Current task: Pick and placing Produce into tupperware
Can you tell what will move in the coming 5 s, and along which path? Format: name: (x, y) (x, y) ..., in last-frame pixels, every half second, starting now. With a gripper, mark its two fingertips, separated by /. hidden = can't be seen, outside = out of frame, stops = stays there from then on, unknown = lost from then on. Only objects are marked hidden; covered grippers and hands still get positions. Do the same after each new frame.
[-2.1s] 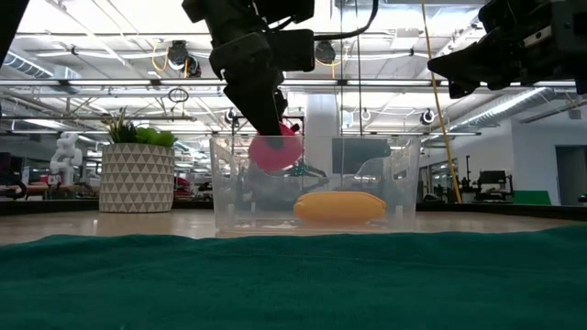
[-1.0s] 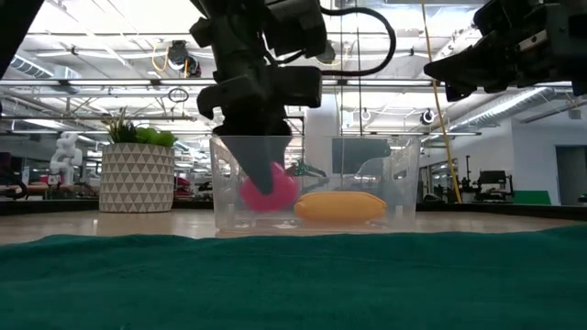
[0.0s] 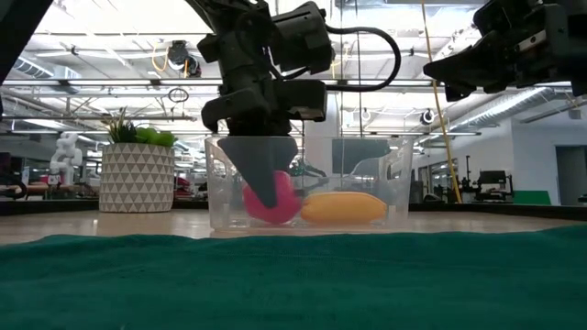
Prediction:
pink toy peach: (271, 198) (271, 198) (266, 198) (257, 197) stops
robot's left gripper: (285, 210)/(270, 208) (286, 210)/(270, 209) (287, 210)/(272, 209) (287, 213)/(268, 213) (284, 213)/(264, 212) (285, 211)/(264, 212) (280, 212)/(258, 213) (293, 187)/(273, 184) (276, 187)/(253, 184) (282, 154)/(260, 145) (279, 154)/(262, 147)

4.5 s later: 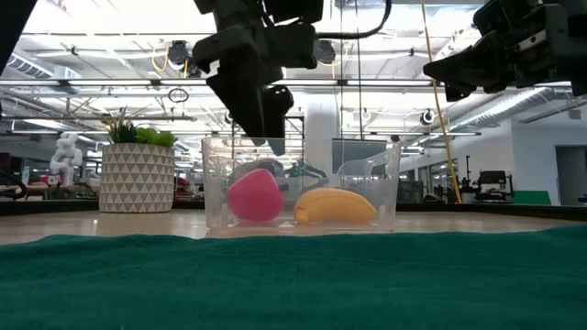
robot's left gripper: (282, 154)/(260, 145) (279, 154)/(262, 147) (273, 153)/(269, 152) (265, 154)/(265, 154) (259, 104)/(259, 104) (245, 66)/(245, 66) (225, 27)/(225, 27) (200, 20)/(200, 20) (189, 15)/(189, 15) (196, 31)/(196, 31) (180, 34)/(180, 34)

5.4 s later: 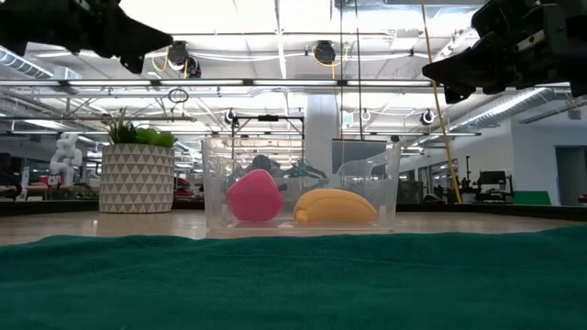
robot's left gripper: (172, 41)/(172, 41) (175, 61)/(175, 61) (170, 34)/(170, 34) (166, 53)/(166, 53) (162, 79)/(162, 79) (162, 83)/(162, 83) (163, 83)/(162, 82) (163, 81)/(162, 81) stops
robot's right gripper: (422, 71)/(422, 71) (422, 71)/(422, 71) (422, 71)/(422, 71) (420, 71)/(420, 71) (415, 81)/(415, 81) (414, 82)/(414, 83) (414, 83)/(414, 83) (414, 83)/(414, 83) (414, 83)/(414, 83) (413, 73)/(413, 73) (407, 59)/(407, 59)

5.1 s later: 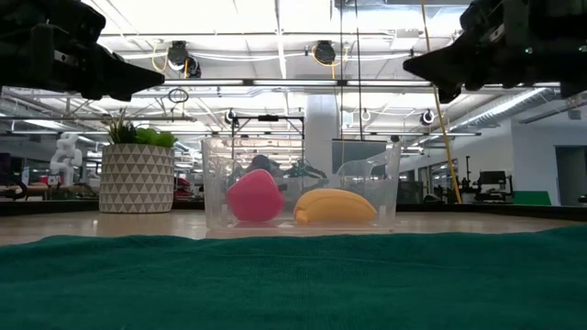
robot's left gripper: (164, 77)/(162, 77) (164, 77)/(162, 77) (164, 78)/(162, 78) (164, 78)/(162, 77) (164, 79)/(163, 79) (164, 80)/(163, 79) (165, 84)/(163, 84) (165, 91)/(163, 90) (165, 91)/(164, 90) (166, 91)/(165, 91) (165, 97)/(164, 97)
robot's right gripper: (403, 65)/(403, 65) (385, 75)/(385, 75) (382, 81)/(382, 81) (377, 92)/(377, 92) (361, 85)/(361, 85) (341, 97)/(341, 97) (333, 90)/(332, 92) (338, 102)/(338, 114) (346, 124)/(342, 134) (348, 148)/(340, 154) (366, 157)/(340, 160)

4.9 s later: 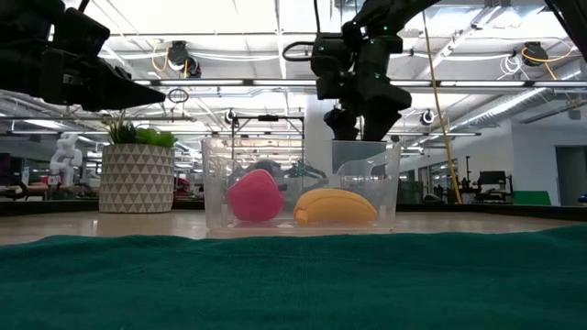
purple toy grapes: hidden hidden hidden hidden hidden hidden hidden hidden (329, 182) (325, 166) (319, 141)
robot's right gripper: (364, 157)/(342, 161) (357, 157)/(326, 156) (344, 155)/(329, 162) (345, 166)/(335, 174) (339, 164)/(338, 175) (348, 192)/(346, 200) (347, 195)/(344, 201) (351, 208)/(346, 212) (345, 204)/(341, 206) (334, 171)/(331, 175) (325, 146)/(322, 153)

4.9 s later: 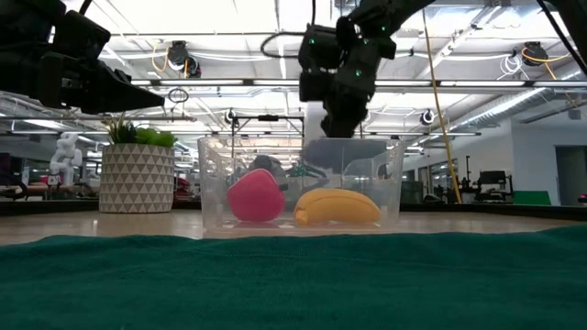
purple toy grapes: (322, 154) (307, 89) (315, 51) (334, 17) (365, 12) (384, 21) (400, 33) (415, 41) (428, 47) (433, 60) (436, 68)
robot's right gripper: (328, 156)/(326, 163) (313, 88)/(308, 102) (319, 49)/(314, 64) (334, 12)/(328, 31) outside/(355, 18) (386, 16)/(379, 34) (402, 30)/(396, 46) (415, 29)/(403, 47) (426, 42)/(414, 59) (431, 56)/(419, 73) (433, 63)/(421, 79)

